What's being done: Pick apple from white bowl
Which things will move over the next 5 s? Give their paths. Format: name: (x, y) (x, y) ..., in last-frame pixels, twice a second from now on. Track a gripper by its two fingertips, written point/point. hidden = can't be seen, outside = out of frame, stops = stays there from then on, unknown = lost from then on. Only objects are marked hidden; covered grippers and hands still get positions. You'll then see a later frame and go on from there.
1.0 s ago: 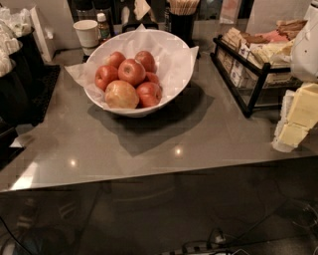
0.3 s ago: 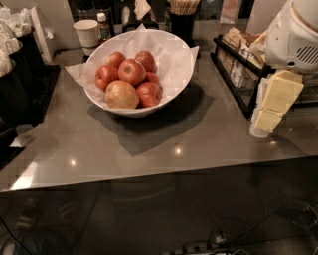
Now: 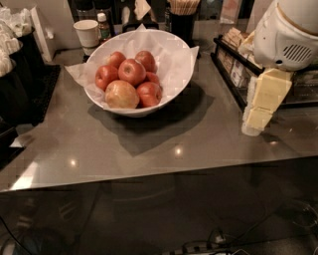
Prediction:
robot gripper: (249, 132)/(239, 50) (242, 126)/(235, 45) (220, 110)/(216, 35) (197, 94)/(195, 27) (187, 93)/(183, 27) (180, 92)/(177, 26) (164, 88)/(161, 25) (156, 85)/(153, 28) (154, 82)/(153, 38) (149, 84)/(144, 36) (142, 85)/(132, 38)

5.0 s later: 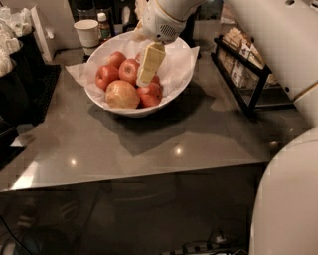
red apple: (132, 72) (132, 72) (132, 72) (132, 72) (132, 72) (132, 72) (132, 72) (133, 71) (135, 70) (145, 61) (157, 50)
yellowish apple: (122, 96) (122, 96) (122, 96) (121, 95) (118, 95) (115, 94) (109, 94) (113, 94) (116, 95) (117, 95) (119, 95)
robot gripper: (142, 85)/(132, 38) (140, 89)/(125, 41) (140, 92)/(122, 44) (140, 94)/(122, 47) (138, 95)/(120, 53) (135, 95)/(118, 58) (128, 90)/(117, 64) (129, 87)/(119, 64) (131, 86)/(121, 63) (139, 78)/(132, 51) (150, 68)/(145, 38)

